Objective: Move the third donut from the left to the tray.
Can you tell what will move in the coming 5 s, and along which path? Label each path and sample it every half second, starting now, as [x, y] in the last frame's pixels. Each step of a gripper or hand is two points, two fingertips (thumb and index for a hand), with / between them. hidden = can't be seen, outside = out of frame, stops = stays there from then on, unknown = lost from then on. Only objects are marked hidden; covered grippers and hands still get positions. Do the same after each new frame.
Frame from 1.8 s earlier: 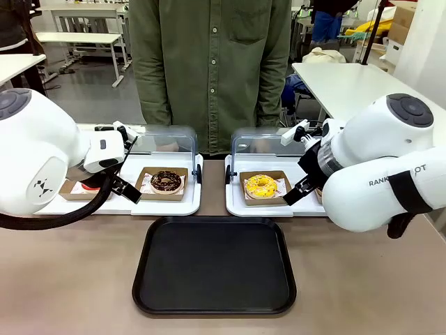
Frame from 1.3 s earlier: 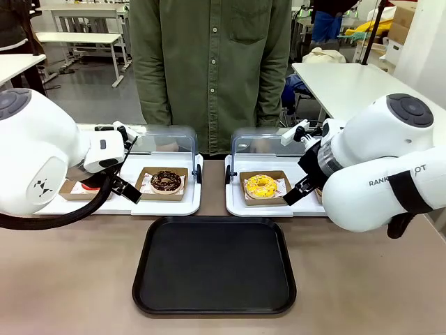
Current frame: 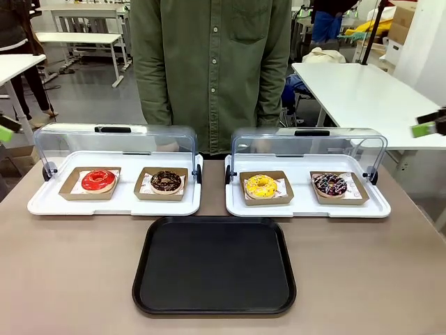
robot's left gripper: [22, 145]/[30, 135] outside outside stops
robot's right gripper: [418, 122]/[412, 130] outside outside stops

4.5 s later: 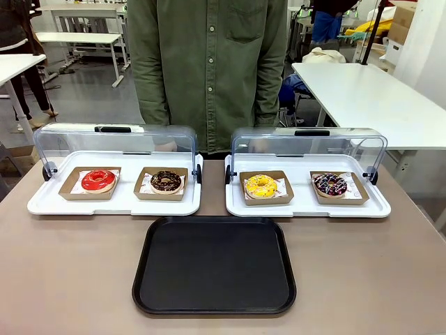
hand on the left: [174, 151]/[167, 158] [174, 151]/[167, 158] [175, 151]/[168, 158] [173, 151]/[166, 158] [167, 150]/[160, 158] [159, 149]/[151, 157] [150, 148]/[143, 156] [157, 148]/[149, 156] [167, 148]/[160, 156] [175, 149]/[168, 156] [175, 149]/[168, 157]
hand on the right: [250, 150]/[257, 157] [251, 150]/[258, 157] [253, 138]/[256, 144] [259, 118]/[259, 129] [264, 116]/[269, 134] [263, 117]/[269, 135] [261, 118]/[268, 135] [262, 117]/[268, 135] [264, 116]/[268, 134] stops
robot's right gripper: outside outside outside outside outside outside outside outside [394, 136]/[387, 159] [331, 159]/[325, 187] [322, 164]/[317, 192]

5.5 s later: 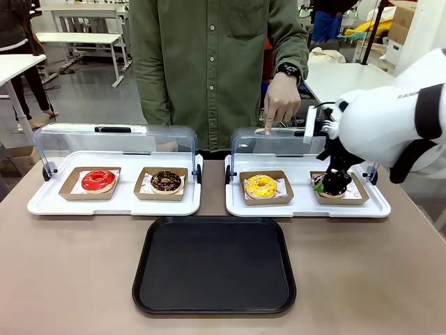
yellow donut in cardboard box: [266, 188] [266, 188] [266, 188] [266, 188] [266, 188] [266, 187] [267, 186] [267, 185] [268, 184] [266, 179] [268, 176]
hand on the right: [266, 116]/[268, 134] [266, 116]/[267, 134] [267, 116]/[267, 134] [266, 116]/[267, 134] [265, 116]/[268, 134] [264, 116]/[268, 135] [264, 116]/[268, 134] [263, 116]/[268, 134] [246, 113]/[249, 117] [254, 147]/[259, 155] [250, 149]/[256, 156]
robot's right gripper: [318, 160]/[316, 189] [299, 162]/[300, 188] [292, 176]/[295, 201] [287, 178]/[291, 202] [285, 182]/[289, 205] [284, 190]/[287, 207] [285, 197]/[286, 203] [286, 200]/[286, 200] [287, 200]/[287, 200] [286, 194]/[286, 194] [288, 196]/[288, 196]

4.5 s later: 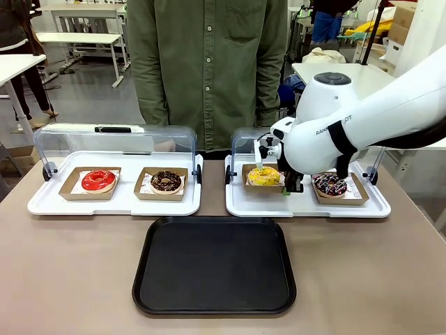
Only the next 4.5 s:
yellow donut in cardboard box: [266, 179] [268, 176] [247, 197] [226, 218] [220, 230] [214, 242] [208, 255] stops
robot's right gripper: [286, 194]/[286, 194] [288, 196]/[288, 196] [276, 218]/[276, 218] [249, 244]/[249, 245] [232, 264]/[232, 265] [230, 273]/[230, 274] [235, 280]/[235, 281] [236, 269]/[236, 293] [232, 256]/[231, 292] [242, 244]/[241, 287]

